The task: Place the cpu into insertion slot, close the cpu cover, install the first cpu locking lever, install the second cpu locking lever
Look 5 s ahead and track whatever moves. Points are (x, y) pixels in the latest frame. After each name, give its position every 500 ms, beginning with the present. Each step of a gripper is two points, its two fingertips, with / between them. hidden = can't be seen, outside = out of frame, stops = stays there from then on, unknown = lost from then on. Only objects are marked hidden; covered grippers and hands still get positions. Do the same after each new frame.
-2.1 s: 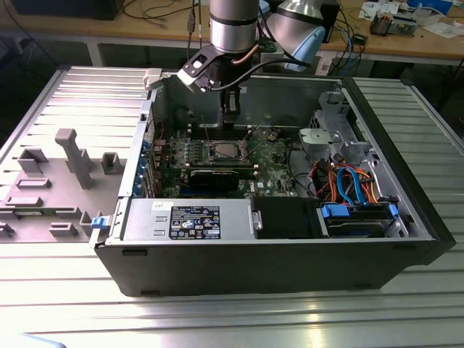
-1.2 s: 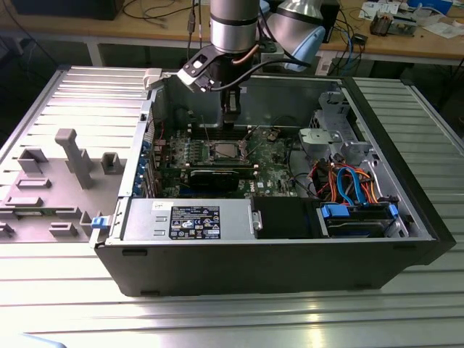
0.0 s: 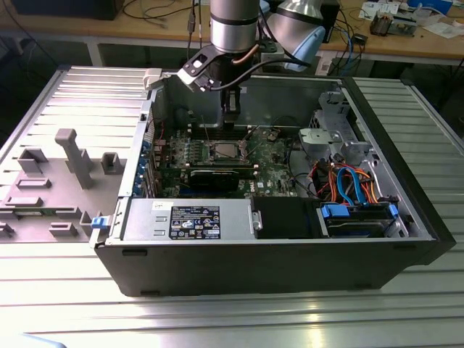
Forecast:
gripper: (228, 129)/(228, 128) (228, 127)/(228, 127) (228, 126)/(228, 126) (229, 126)/(229, 126) (232, 126)/(232, 126) (234, 126)/(234, 126) (235, 126)/(235, 126) stops

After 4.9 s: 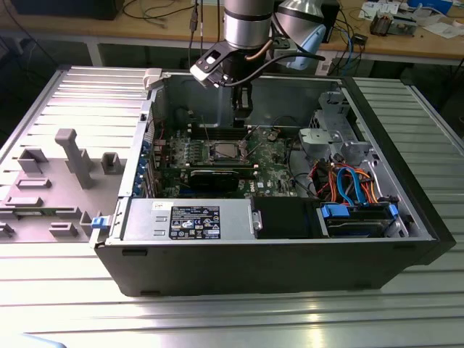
gripper: (238, 126)/(238, 126) (238, 126)/(238, 126) (239, 126)/(239, 126) (241, 126)/(241, 126) (242, 126)/(242, 126) (243, 126)/(243, 126) (244, 126)/(244, 126) (244, 126)/(244, 126) (244, 126)/(244, 126) (245, 126)/(245, 126) (252, 127)/(252, 127)

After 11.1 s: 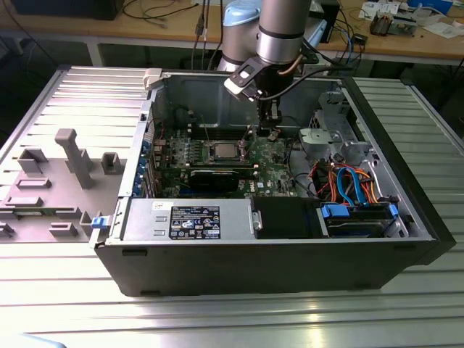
metal CPU socket cover: (248, 140) (247, 140) (247, 140) (246, 140) (246, 140) (245, 139) (245, 139) (244, 139) (243, 139) (240, 141) (234, 145)
gripper: (263, 135)/(263, 134) (261, 135)/(261, 134) (260, 135)/(259, 134) (259, 135)/(259, 134) (258, 135)/(258, 134) (257, 135)/(257, 134) (256, 135)/(256, 134) (255, 135)/(255, 134) (254, 135)/(254, 134) (252, 134)/(252, 134) (250, 135)/(250, 134)

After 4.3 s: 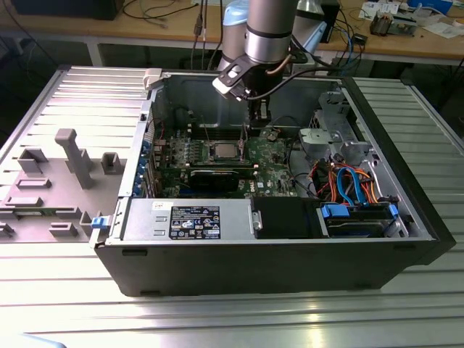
metal CPU socket cover: (242, 139) (236, 143) (230, 147) (225, 150) stops
gripper: (253, 135)/(253, 134) (250, 134)/(250, 134) (247, 135)/(247, 134) (242, 135)/(242, 135) (237, 137)/(237, 137) (233, 138)/(233, 138) (229, 138)/(229, 138) (223, 140)/(223, 140) (219, 143)/(219, 143) stops

